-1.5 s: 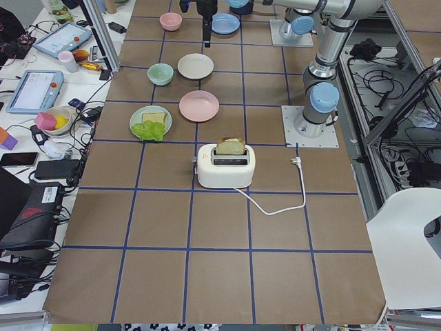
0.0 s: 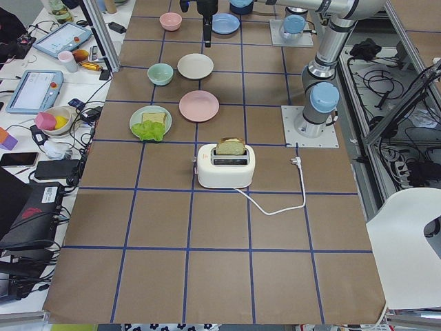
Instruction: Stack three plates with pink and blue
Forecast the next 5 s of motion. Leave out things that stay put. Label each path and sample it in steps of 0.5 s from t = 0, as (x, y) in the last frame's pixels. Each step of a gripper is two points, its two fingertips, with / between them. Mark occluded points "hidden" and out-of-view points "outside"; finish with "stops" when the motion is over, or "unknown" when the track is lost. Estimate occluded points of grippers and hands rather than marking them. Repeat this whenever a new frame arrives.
pink plate: (199, 105) (199, 105) (199, 105) (199, 105) (199, 105) (199, 105) (195, 99) (191, 88) (191, 66) (192, 60) (194, 63)
robot's left gripper: (208, 48)/(209, 34) (206, 55)/(207, 41) (205, 62)/(206, 48) (199, 80)/(200, 67) (199, 91)/(201, 79) (200, 97)/(201, 89) (199, 93)/(199, 92) (191, 72)/(192, 72) (191, 50)/(191, 49) (194, 46)/(194, 45) (198, 51)/(198, 51)
robot's right gripper: outside outside (222, 7)/(222, 1) (224, 13)/(224, 7) (224, 16)/(226, 10) (225, 18)/(226, 14) (225, 17)/(225, 16) (222, 11)/(222, 11) outside outside outside

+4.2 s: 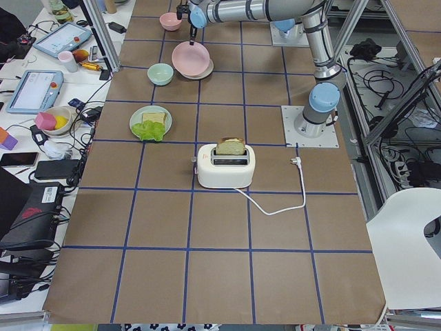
pink plate: (191, 59) (193, 61) (195, 64) (197, 67) stops
blue plate: hidden hidden hidden hidden hidden hidden (196, 53) (197, 58) (197, 61) (198, 64) (198, 65)
robot's left gripper: (192, 46)/(192, 45) (195, 48)/(195, 47) (199, 53)/(199, 52) (198, 52)/(199, 49) (193, 49)/(195, 41) (197, 50)/(199, 41) (207, 44)/(209, 33) (206, 49)/(207, 37) stops
robot's right gripper: outside outside outside outside (211, 3)/(211, 3) (210, 20)/(210, 20) (204, 42)/(204, 42) (205, 47)/(205, 47) (205, 50)/(205, 50) (204, 51)/(206, 49) (195, 40)/(198, 35)

